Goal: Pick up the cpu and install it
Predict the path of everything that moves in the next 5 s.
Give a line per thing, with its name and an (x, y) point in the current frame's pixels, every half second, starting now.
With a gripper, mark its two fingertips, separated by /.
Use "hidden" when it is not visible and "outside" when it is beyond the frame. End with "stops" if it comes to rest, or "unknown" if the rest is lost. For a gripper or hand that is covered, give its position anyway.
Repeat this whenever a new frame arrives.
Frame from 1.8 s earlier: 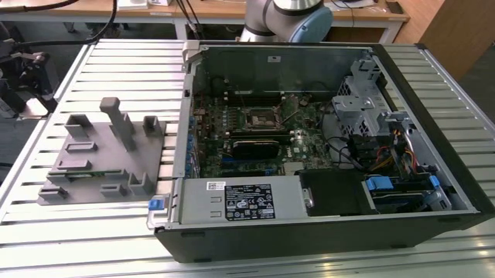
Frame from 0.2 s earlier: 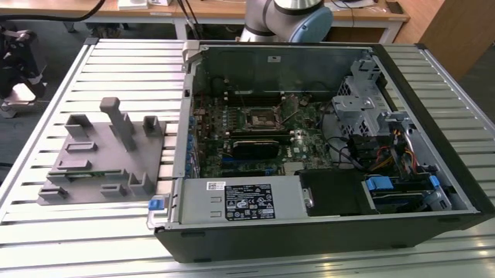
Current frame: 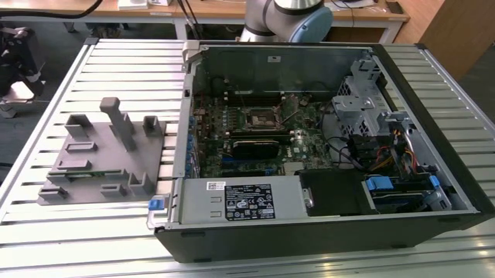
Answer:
silver CPU chip: (18, 91) (14, 87) (13, 85) (13, 85) (18, 85) (18, 82) (20, 79) (23, 78) (35, 78) (48, 78) (60, 77)
gripper: (47, 102)/(19, 103) (44, 98)/(16, 99) (43, 96)/(14, 98) (43, 96)/(14, 97) (49, 96)/(20, 97) (49, 94)/(21, 95) (46, 89)/(17, 91) (54, 89)/(25, 90) (66, 89)/(37, 90) (77, 89)/(49, 90) (88, 88)/(59, 89)

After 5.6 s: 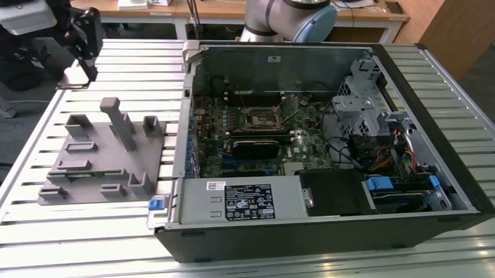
silver CPU chip: (74, 77) (83, 77) (92, 76) (100, 76) (108, 76) (117, 76) (127, 76) (137, 76) (147, 76) (156, 76) (163, 76)
gripper: (99, 88)/(71, 89) (108, 88)/(80, 89) (116, 88)/(88, 89) (124, 88)/(95, 89) (130, 87)/(103, 88) (139, 87)/(112, 88) (149, 87)/(121, 88) (158, 87)/(131, 88) (168, 86)/(141, 87) (177, 86)/(149, 87) (183, 86)/(156, 87)

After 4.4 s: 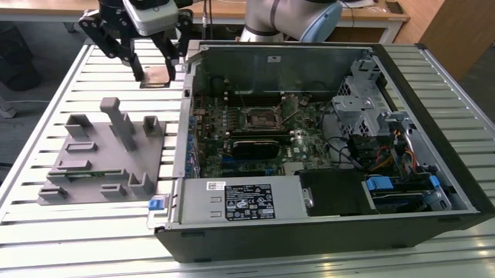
silver CPU chip: (155, 76) (162, 76) (168, 76) (174, 76) (180, 76) (185, 76) (191, 76) (202, 76) (213, 75) (221, 74) (230, 74)
gripper: (175, 86)/(148, 87) (182, 86)/(155, 87) (186, 86)/(159, 87) (192, 86)/(165, 87) (197, 86)/(171, 87) (202, 86)/(175, 87) (208, 86)/(182, 87) (217, 85)/(191, 86) (230, 83)/(204, 84) (237, 82)/(212, 83) (243, 80)/(218, 81)

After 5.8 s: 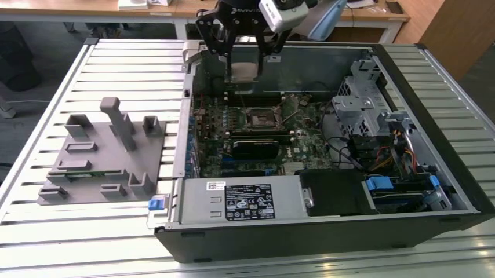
silver CPU chip: (244, 73) (254, 72) (264, 72) (271, 72) (276, 72) stops
gripper: (257, 79)/(233, 80) (267, 79)/(242, 80) (275, 79)/(251, 79) (284, 79)/(260, 79) (287, 79)/(263, 79) (287, 79)/(263, 79) (287, 80)/(263, 79) stops

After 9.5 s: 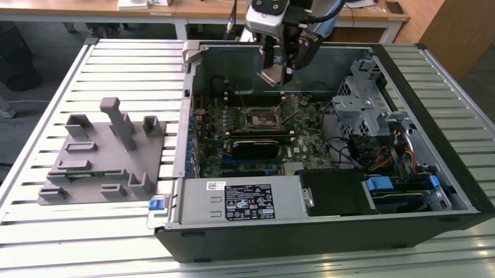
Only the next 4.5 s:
gripper: (284, 88)/(268, 76) (283, 88)/(269, 75) (282, 89)/(269, 75) (282, 89)/(270, 75) (281, 90)/(271, 76) (279, 92)/(271, 77) (278, 93)/(272, 78) (276, 91)/(271, 76) stops

